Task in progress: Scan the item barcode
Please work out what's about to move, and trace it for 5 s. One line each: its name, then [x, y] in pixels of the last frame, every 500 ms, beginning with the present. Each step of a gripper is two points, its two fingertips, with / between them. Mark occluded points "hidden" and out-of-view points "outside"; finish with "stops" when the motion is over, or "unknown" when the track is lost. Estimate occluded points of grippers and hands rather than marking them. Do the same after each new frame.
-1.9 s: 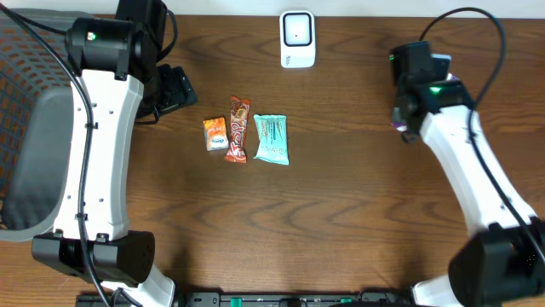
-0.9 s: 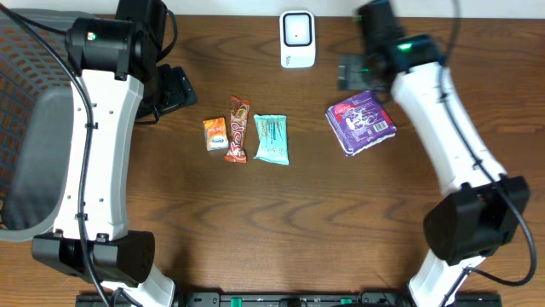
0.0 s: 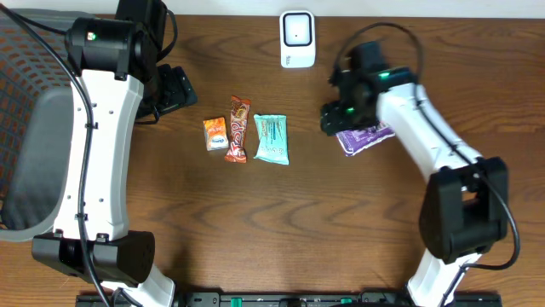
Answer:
purple and pink pack: [361, 123] [362, 123] [357, 119] [352, 107] [383, 129] [383, 132] [370, 122] [332, 72] [303, 25] [330, 26] [434, 63]
right gripper: [325, 131]/[324, 111] [330, 136]/[327, 111] [339, 126]/[337, 117] [356, 105]/[356, 100] [396, 128]/[396, 123] [393, 132]/[393, 127] [378, 123]/[378, 118] [342, 76]/[342, 70] [311, 30]/[312, 24] [342, 30]/[343, 24] [442, 60]/[444, 55]

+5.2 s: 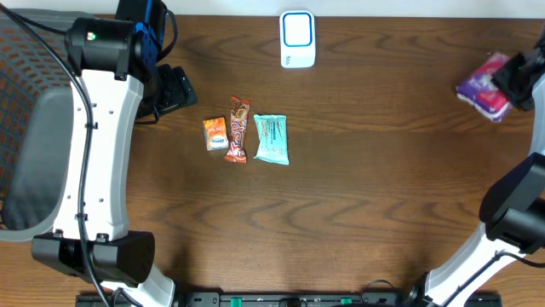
purple and pink pack: [489, 87] [510, 124] stops
mint green wipes packet: [272, 139] [272, 139] [272, 139] [272, 139] [272, 139] [288, 133] [322, 127] [359, 122] [332, 123] [320, 111] [316, 90]
right gripper: [493, 81]/[495, 76] [460, 86]/[458, 77] [351, 98]/[350, 84] [263, 134]/[262, 112] [260, 146]/[262, 125] [278, 138]/[279, 128] [314, 130]/[314, 123] [353, 123]/[353, 118] [312, 121]/[312, 104] [300, 110]/[299, 92] [305, 92]/[305, 80]

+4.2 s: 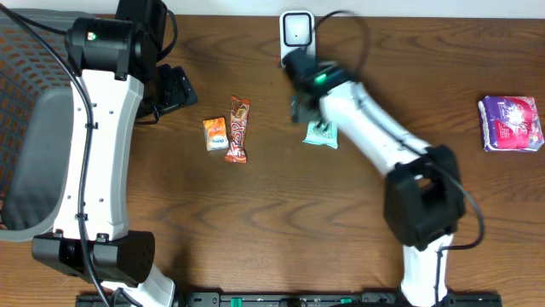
mint green wipes packet: [322, 124] [318, 102] [314, 81] [310, 51] [301, 32] [307, 23] [407, 61] [459, 96] [462, 112] stops
right gripper: [296, 120]/[295, 99] [302, 103]/[302, 87] [307, 85]/[308, 76] [310, 58]/[310, 53] [299, 40]/[299, 34] [305, 32]/[305, 27] [407, 65]/[408, 60] [453, 90]/[452, 83] [406, 88]/[407, 79] [289, 114]/[289, 103] [237, 137]/[237, 128]

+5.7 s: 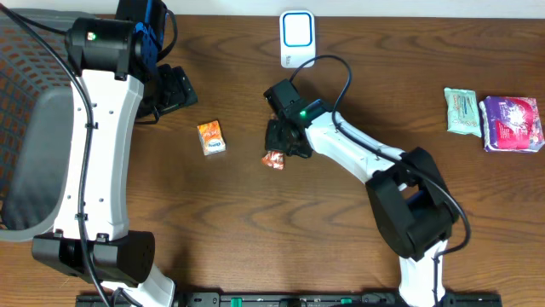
red candy bar: [278, 136] [287, 134] [289, 133] hidden [289, 133] [290, 133] [292, 134] [298, 133] [306, 135] [315, 139] [320, 141]
right gripper: [270, 147]/[271, 139] [264, 141]/[266, 120] [264, 141]/[266, 117] [276, 143]/[279, 121] [283, 141]/[285, 125] [275, 141]/[277, 123] [269, 143]/[272, 121] [285, 143]/[287, 128] [295, 141]/[297, 130] [308, 144]/[309, 131] [311, 145]/[312, 131]

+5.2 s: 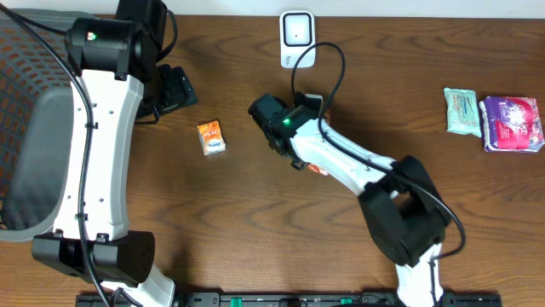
red candy bar: [320, 142] [320, 139] [308, 130] [299, 148] [305, 148] [303, 149] [307, 140] [317, 123] [317, 123] [317, 124] [330, 126]
right gripper: [311, 145]/[312, 130] [316, 142]/[316, 134] [303, 137]/[303, 131] [301, 151]/[301, 147] [310, 150]/[308, 134] [295, 151]/[296, 135] [304, 145]/[304, 137] [310, 131]/[312, 125] [311, 130]/[312, 125] [317, 128]/[318, 123] [330, 128]/[330, 122]

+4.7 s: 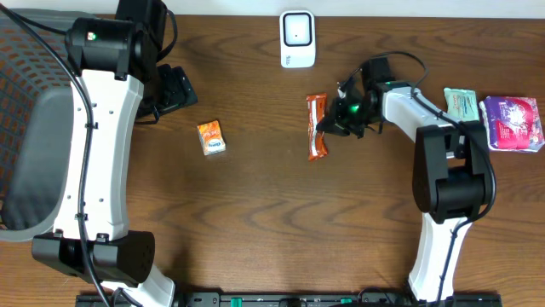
red candy bar: [317, 126] [339, 125] [337, 128] [335, 130] [332, 131] [330, 133] [327, 134] [324, 136] [323, 139] [317, 105] [305, 45]
right gripper: [317, 130]/[318, 125] [338, 126]/[339, 120] [328, 132]/[328, 122] [328, 136]/[328, 127] [328, 139]/[329, 133] [329, 142]/[330, 138] [327, 148]/[328, 144] [325, 146]/[326, 142] [322, 140]/[322, 135] [316, 102]/[316, 97] [308, 41]/[310, 34]

